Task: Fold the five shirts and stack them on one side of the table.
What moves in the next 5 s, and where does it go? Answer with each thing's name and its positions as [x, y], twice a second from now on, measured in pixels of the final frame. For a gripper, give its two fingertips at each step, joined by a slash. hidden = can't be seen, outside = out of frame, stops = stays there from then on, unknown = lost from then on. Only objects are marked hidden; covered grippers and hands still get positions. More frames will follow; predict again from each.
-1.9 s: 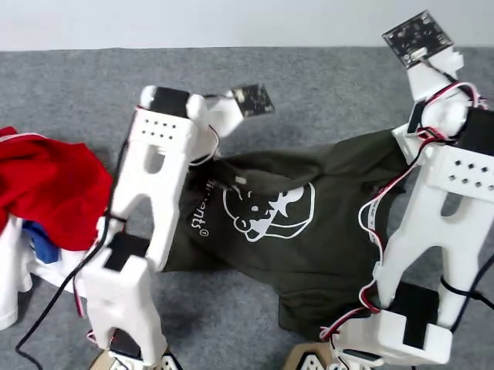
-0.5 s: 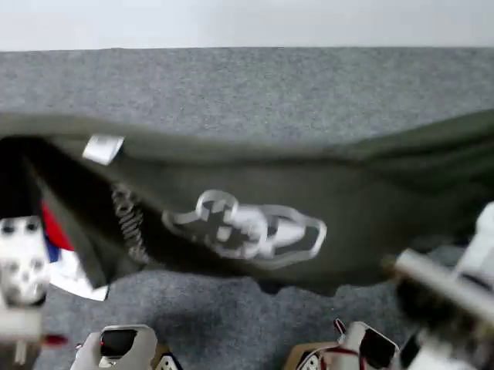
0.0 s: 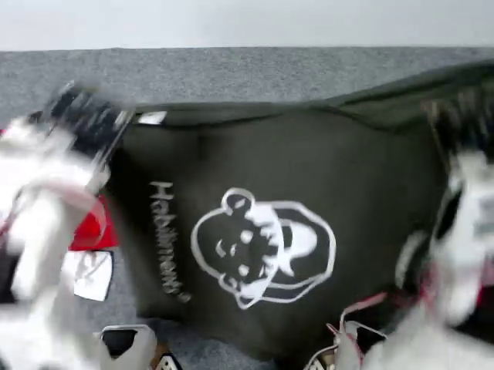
dark green printed T-shirt: [287, 212] [279, 204] [270, 151] [265, 153] [262, 178] [260, 189] [257, 193] stops
left gripper: [94, 126]/[102, 131] [139, 125]/[145, 129] [145, 60]/[151, 65] [142, 80]/[147, 84] [137, 129]/[141, 134] [132, 176]/[135, 181] [127, 191]/[129, 197] [126, 193]/[128, 199] [131, 178]/[134, 183] [136, 160]/[140, 164] [131, 160]/[140, 171]
right gripper: outside [404, 76]/[398, 81] [393, 36]/[386, 41] [386, 63]/[380, 67] [375, 127]/[370, 132] [370, 170]/[364, 174] [364, 212]/[359, 216] [361, 233]/[352, 242] [362, 218]/[351, 227] [364, 182]/[352, 188] [364, 159]/[352, 163]

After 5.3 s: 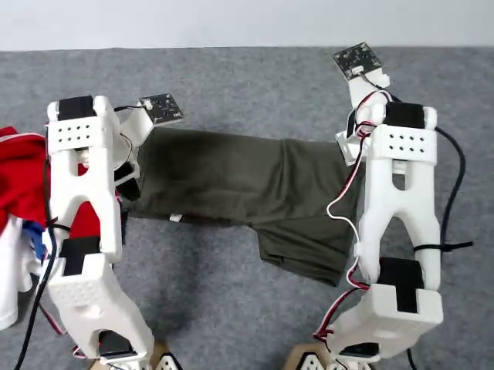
left gripper: [118, 176]/[134, 197] [137, 168]/[152, 184] [156, 160]/[169, 170] [151, 152]/[164, 160] [138, 144]/[151, 151] [130, 153]/[144, 159] [117, 137]/[132, 141] [133, 108]/[150, 115] [223, 161]/[236, 176] [280, 225]/[281, 250] [296, 245]/[296, 270]
right gripper: [364, 160]/[352, 164] [353, 162]/[341, 166] [343, 164]/[331, 168] [347, 155]/[335, 159] [351, 140]/[339, 144] [357, 156]/[346, 160] [350, 136]/[338, 140] [380, 107]/[365, 111] [441, 142]/[423, 142] [463, 208]/[444, 205] [463, 215]/[444, 212]

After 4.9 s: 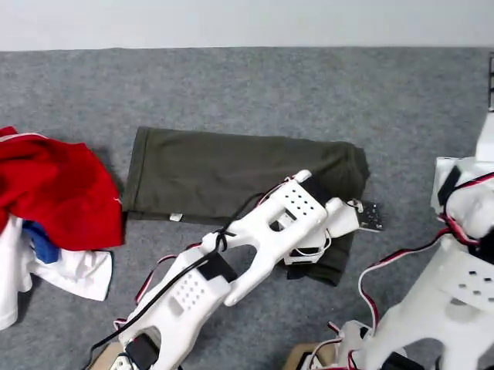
dark green printed T-shirt: [255, 192] [253, 188] [246, 180] [244, 177] stops
left gripper: [293, 248]/[293, 277] [307, 234]/[309, 243] [291, 198]/[293, 203] [274, 176]/[277, 181] [262, 166]/[270, 177] [254, 157]/[266, 174] [254, 152]/[267, 169] [268, 163]/[280, 180] [266, 159]/[278, 176] [259, 159]/[270, 176] [245, 162]/[257, 177]

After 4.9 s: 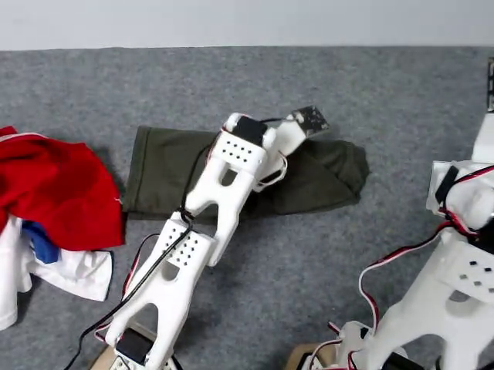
dark green printed T-shirt: [242, 176] [242, 176] [242, 176] [242, 176] [242, 176] [242, 176] [246, 176] [271, 176] [289, 179] [298, 182] [299, 184]
left gripper: [252, 168]/[262, 184] [220, 140]/[237, 150] [137, 150]/[167, 153] [132, 165]/[158, 169] [132, 171]/[151, 174] [135, 170]/[143, 172] [145, 159]/[151, 162] [217, 158]/[222, 162] [281, 167]/[286, 171] [305, 167]/[312, 172] [277, 151]/[289, 160]
right gripper: [458, 217]/[440, 214] [458, 217]/[440, 214] [458, 217]/[440, 214] [458, 217]/[440, 214] [458, 217]/[440, 214] [458, 217]/[440, 214] [458, 219]/[439, 216] [453, 225]/[435, 222] [439, 252]/[421, 251] [429, 272]/[411, 272] [428, 273]/[410, 273]

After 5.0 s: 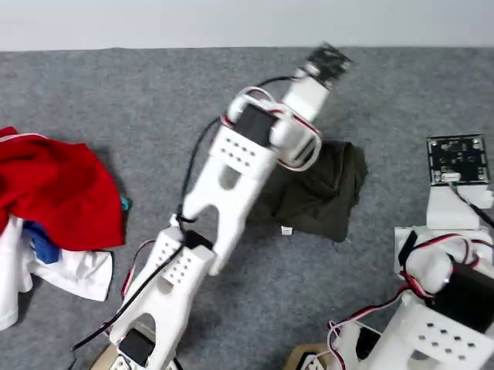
left gripper: [277, 151]/[289, 160] [188, 123]/[201, 128] [143, 172]/[156, 176] [140, 194]/[153, 198] [139, 204]/[152, 208] [139, 211]/[152, 215] [139, 216]/[152, 220] [139, 215]/[152, 219] [139, 214]/[152, 218] [131, 216]/[144, 219] [89, 226]/[103, 226]
right gripper: [428, 273]/[410, 273] [375, 223]/[360, 225] [317, 197]/[303, 200] [306, 199]/[294, 204] [305, 196]/[293, 201] [306, 191]/[296, 196] [309, 187]/[299, 193] [317, 188]/[307, 193] [325, 188]/[315, 193] [325, 189]/[316, 195] [297, 196]/[288, 202]

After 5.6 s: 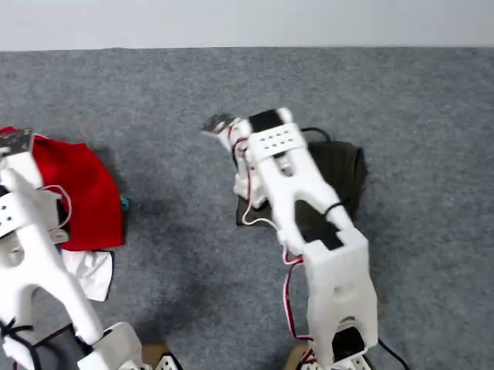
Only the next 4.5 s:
dark green printed T-shirt: [300, 187] [300, 187] [300, 187] [300, 187] [300, 186] [303, 174] stops
left gripper: [42, 238]/[56, 235] [31, 245]/[45, 241] [30, 245]/[44, 241] [30, 245]/[44, 241] [30, 245]/[44, 241] [29, 245]/[43, 241] [29, 244]/[42, 240] [29, 244]/[42, 240] [31, 245]/[45, 241] [37, 246]/[51, 242]
right gripper: [265, 203]/[255, 210] [292, 170]/[281, 174] [315, 167]/[304, 170] [338, 166]/[328, 169] [343, 163]/[337, 165] [351, 146]/[345, 147] [349, 150]/[342, 151] [343, 163]/[335, 163] [339, 172]/[330, 172] [338, 173]/[329, 173]

